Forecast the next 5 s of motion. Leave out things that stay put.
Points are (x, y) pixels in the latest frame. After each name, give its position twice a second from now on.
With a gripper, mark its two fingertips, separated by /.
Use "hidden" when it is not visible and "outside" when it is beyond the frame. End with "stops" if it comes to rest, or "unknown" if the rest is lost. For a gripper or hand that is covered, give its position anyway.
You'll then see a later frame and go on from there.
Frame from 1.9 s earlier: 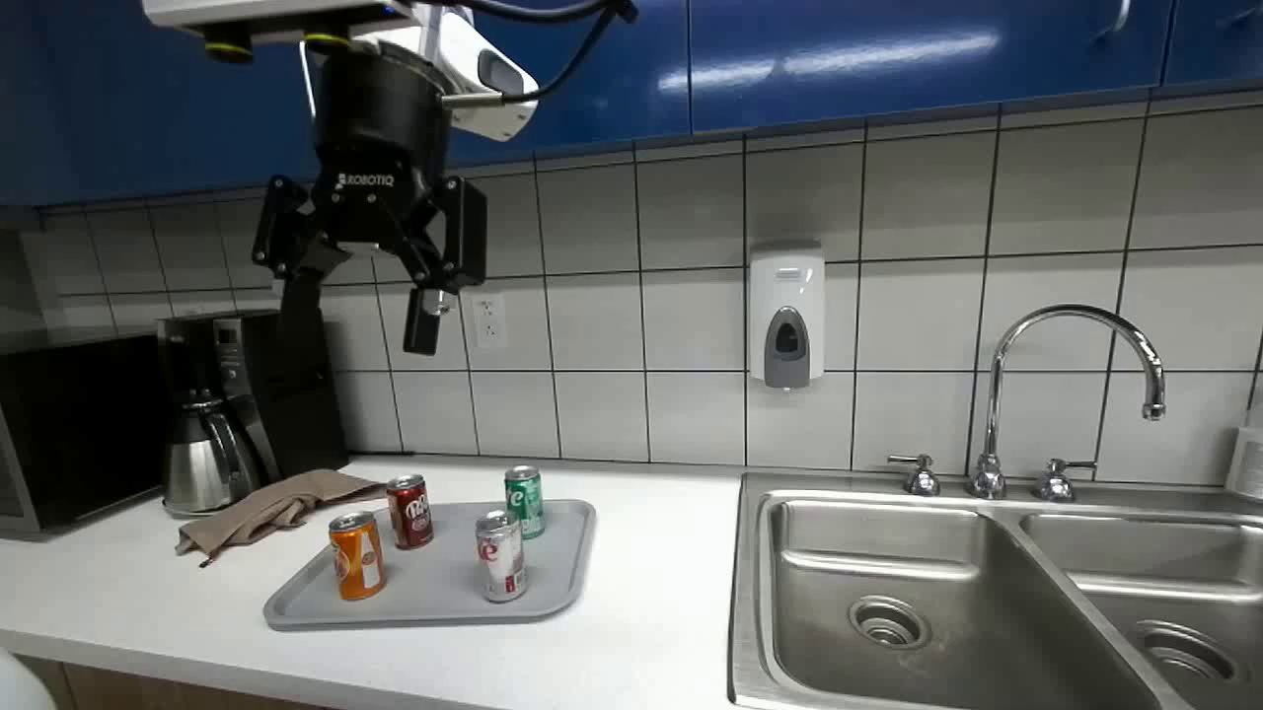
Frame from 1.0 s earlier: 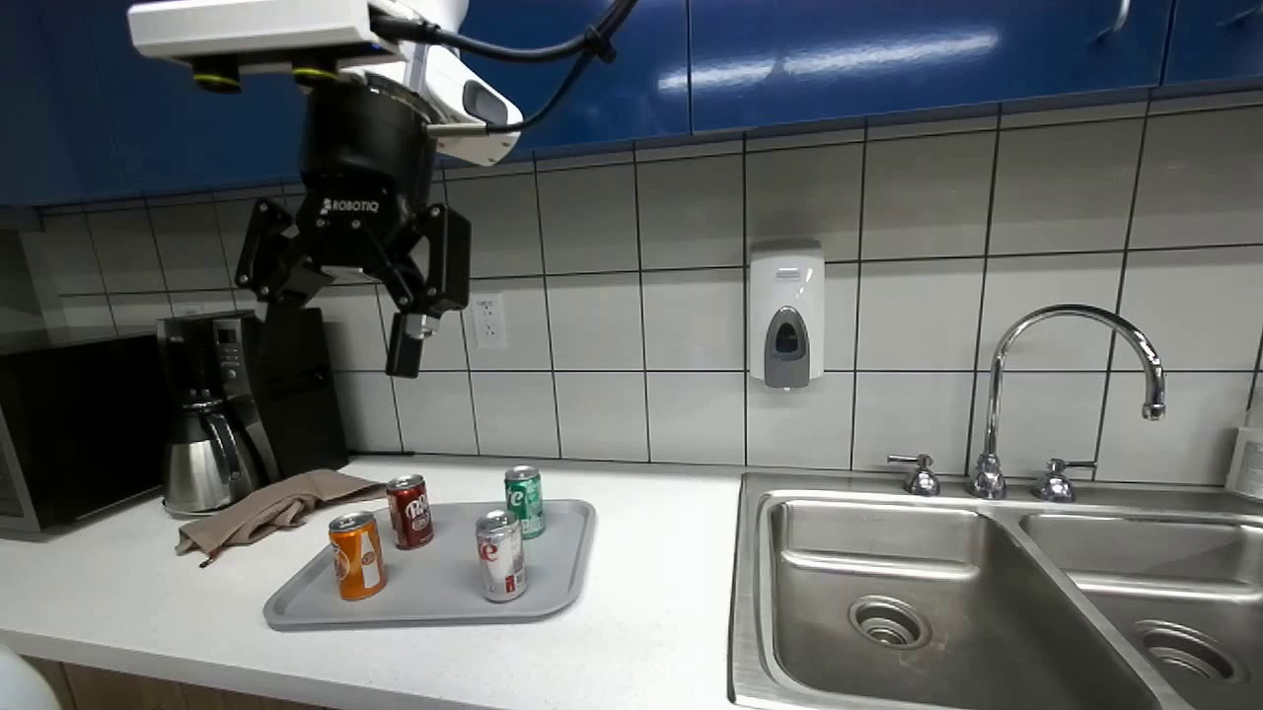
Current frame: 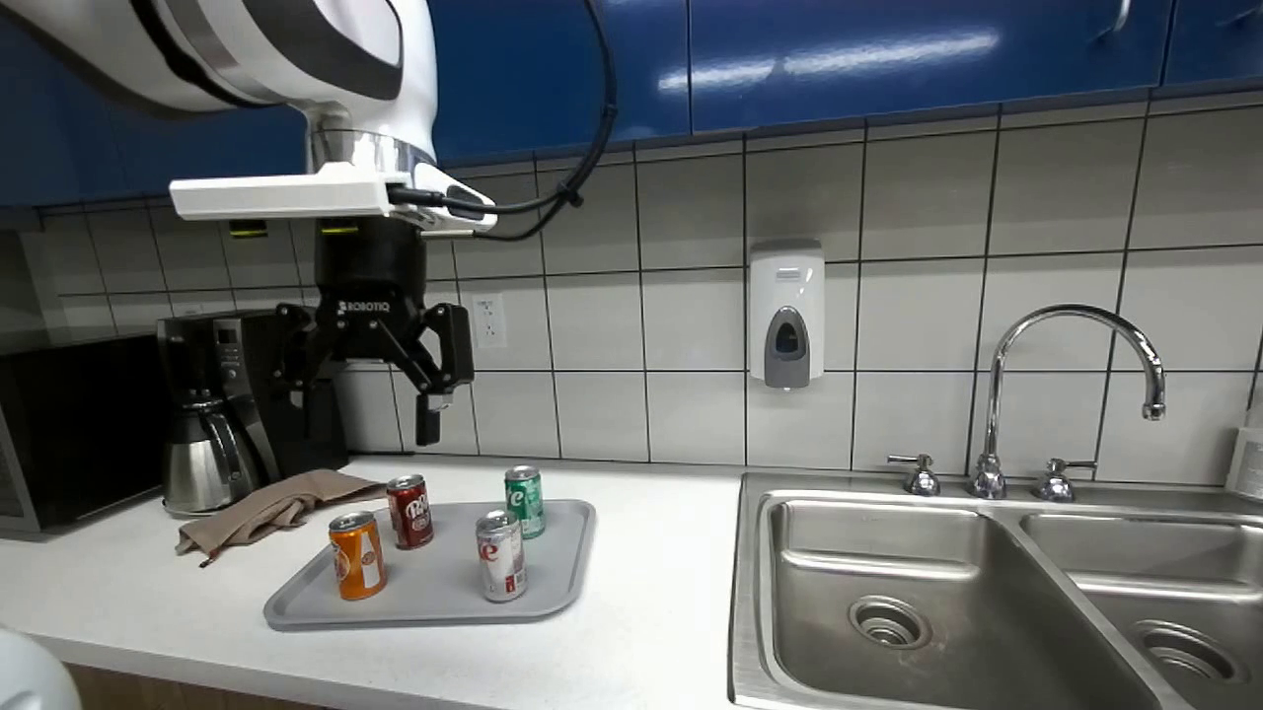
gripper: (429, 443)/(323, 441) (461, 478)/(366, 477) (482, 502)/(397, 502) (502, 508)/(423, 509) (514, 514)/(439, 516) (523, 518)/(452, 521) (527, 522)/(459, 525) (528, 524)/(462, 527) (533, 530)/(468, 535) (534, 542)/(469, 546) (524, 553)/(479, 556)

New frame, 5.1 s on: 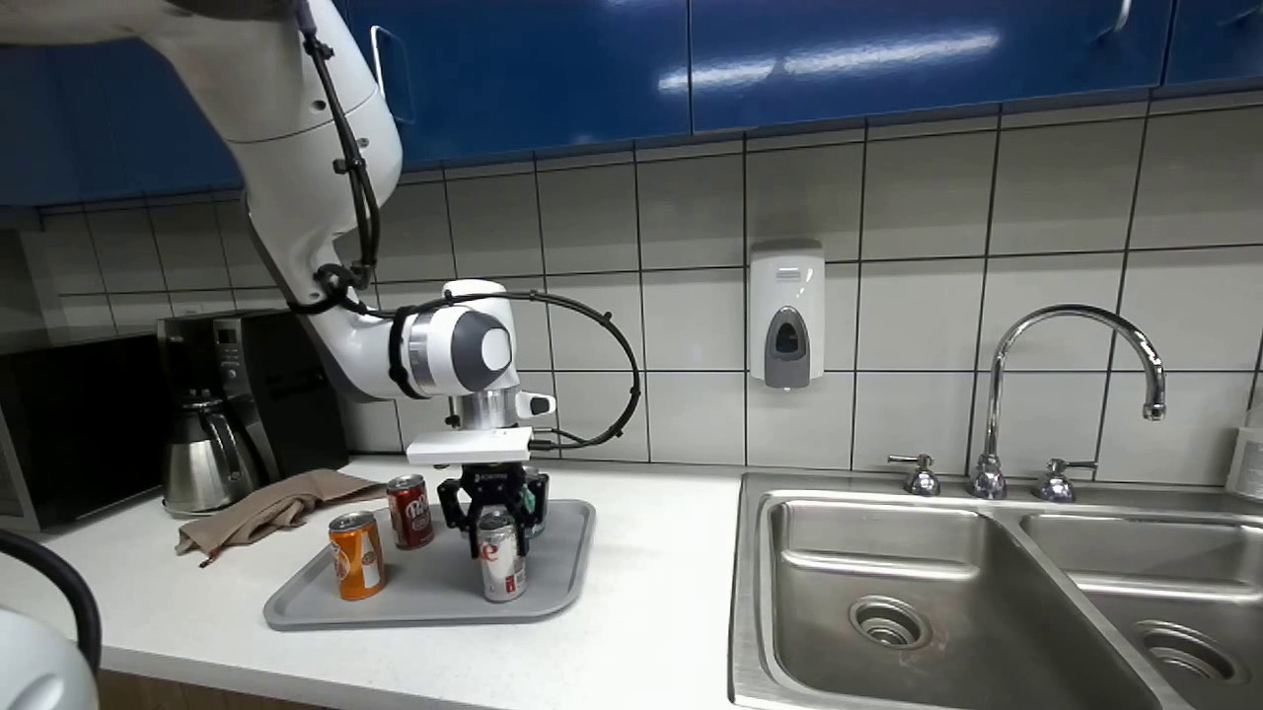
silver soda can: (501, 556) (503, 548) (521, 515) (574, 518) (619, 532) (643, 559) (661, 576) (678, 584) (685, 594) stops
gripper: (523, 553)/(480, 556) (522, 545)/(479, 548) (544, 514)/(500, 516) (597, 517)/(550, 515) (649, 534)/(599, 531) (669, 562)/(619, 559) (687, 577)/(638, 574) (706, 587)/(656, 582) (710, 596)/(661, 591) (714, 599)/(658, 594) (720, 556)/(644, 551)

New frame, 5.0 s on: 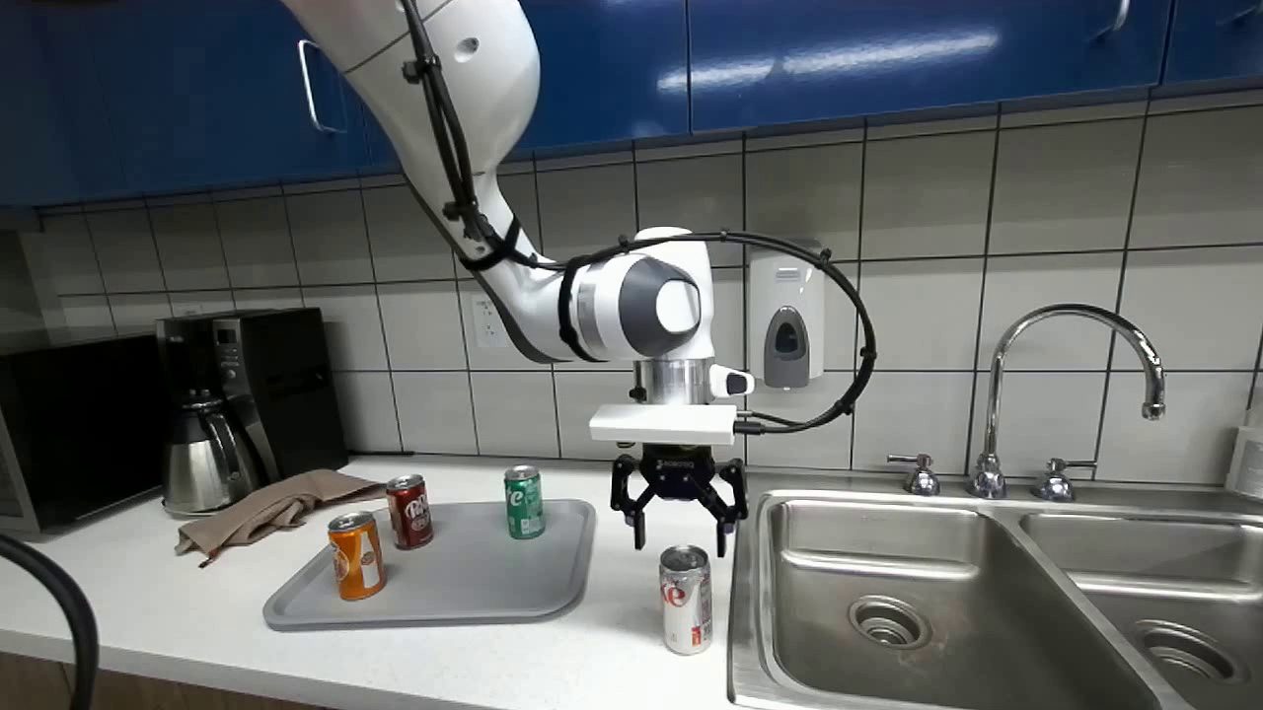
gripper: (720, 556)/(644, 551) (712, 502)/(635, 500) (703, 495)/(625, 494) (696, 496)/(619, 495) (640, 483)/(570, 488) (590, 489)/(524, 497) (540, 489)/(475, 497) (483, 488)/(418, 496) (432, 487)/(366, 495) (395, 488)/(328, 497) (386, 500)/(318, 509)

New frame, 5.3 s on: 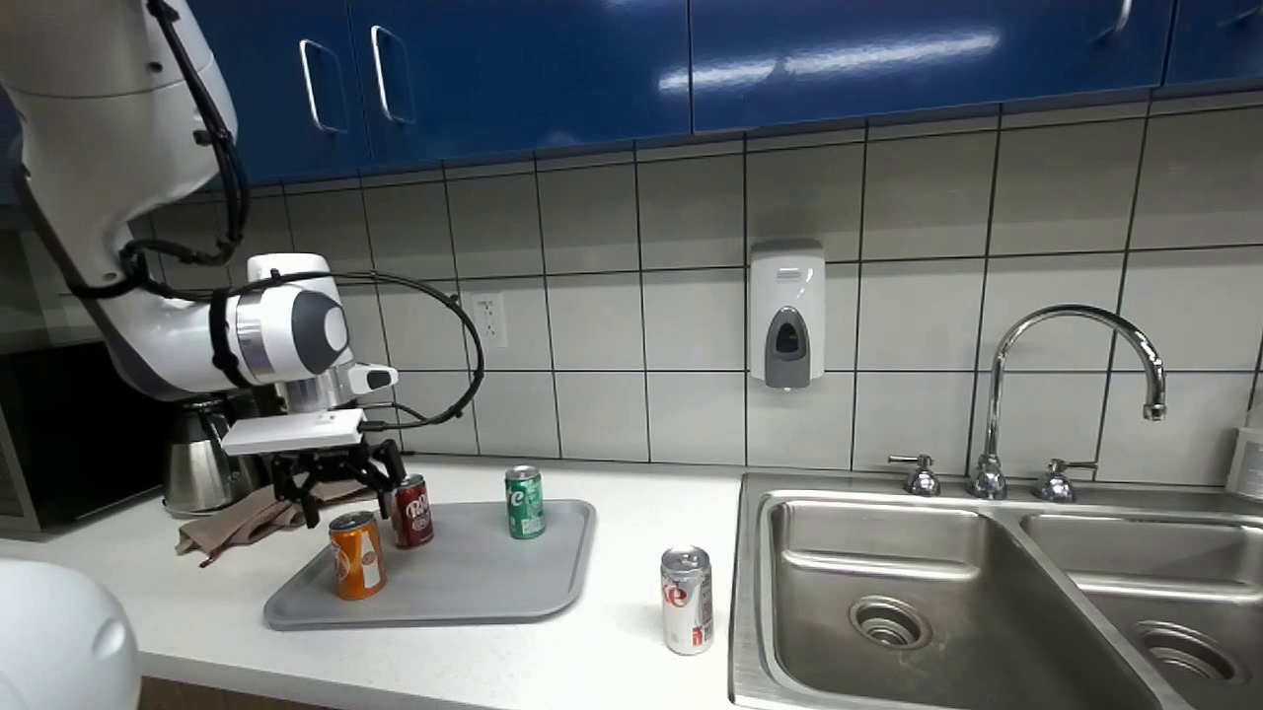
orange soda can: (357, 556) (357, 556) (357, 556) (357, 556) (357, 556) (357, 555) (364, 547) (389, 514) (418, 490) (448, 469) (496, 461)
gripper: (386, 513)/(318, 524) (381, 531)/(312, 543) (384, 540)/(316, 552) (388, 541)/(321, 554) (389, 540)/(324, 553) (382, 546)/(338, 555) (388, 540)/(345, 549) (415, 506)/(372, 513) (435, 477)/(393, 480) (466, 459)/(424, 463) (521, 459)/(480, 463)

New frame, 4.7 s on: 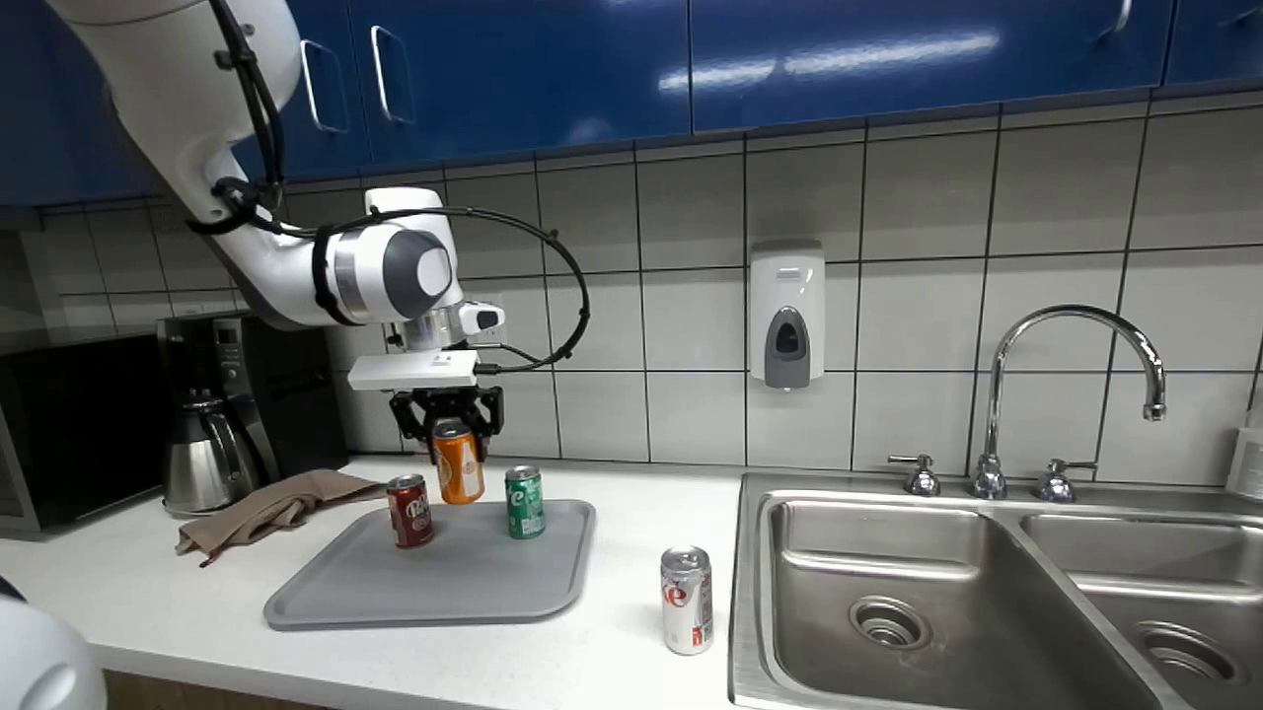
orange soda can: (458, 461) (515, 461) (564, 469) (612, 481) (649, 501) (671, 518) (678, 526) (677, 530) (675, 534) stops
gripper: (483, 458)/(441, 462) (541, 459)/(499, 463) (588, 465)/(546, 470) (637, 477)/(596, 481) (673, 499)/(632, 501) (698, 517)/(658, 519) (709, 530)/(668, 531) (706, 535)/(665, 535) (702, 537)/(661, 538) stops

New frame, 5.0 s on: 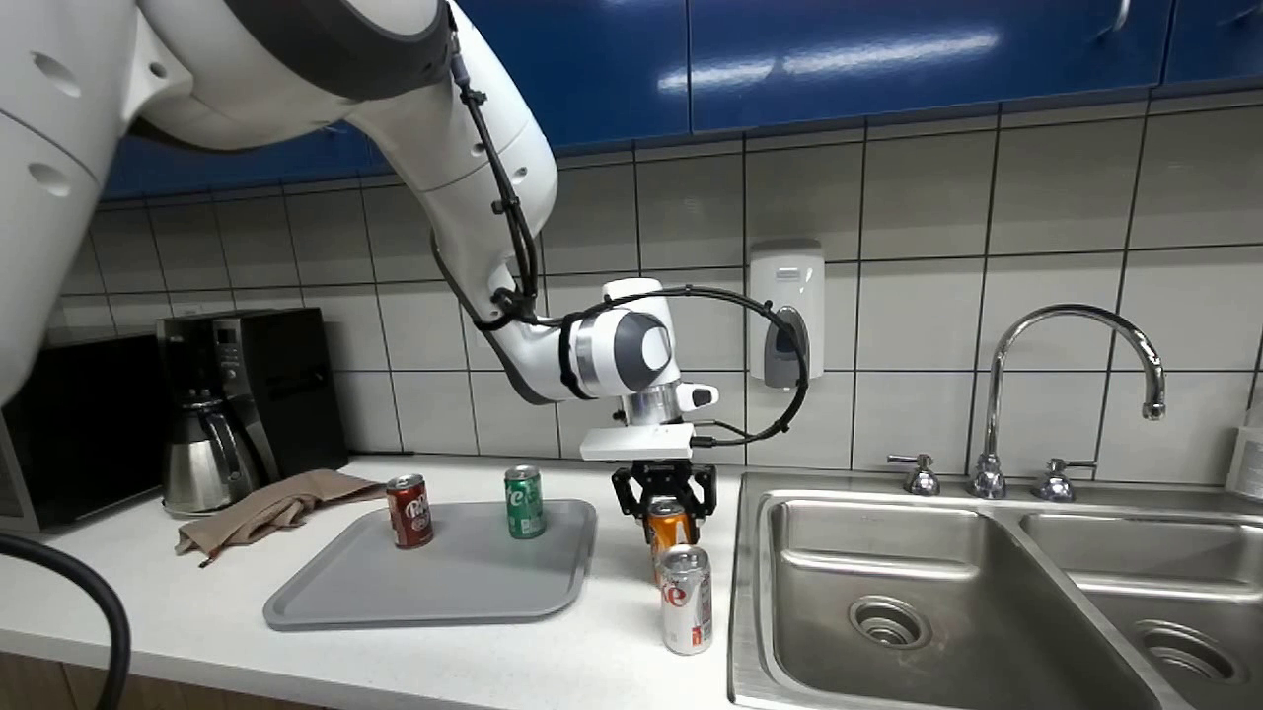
gripper: (695, 543)/(654, 544) (704, 534)/(644, 535) (705, 515)/(645, 518) (687, 478)/(628, 483) (640, 451)/(584, 455) (600, 446)/(544, 450) (548, 434)/(493, 440) (491, 441)/(433, 448) (439, 449)/(378, 456) (429, 454)/(368, 461) (429, 462)/(368, 468)

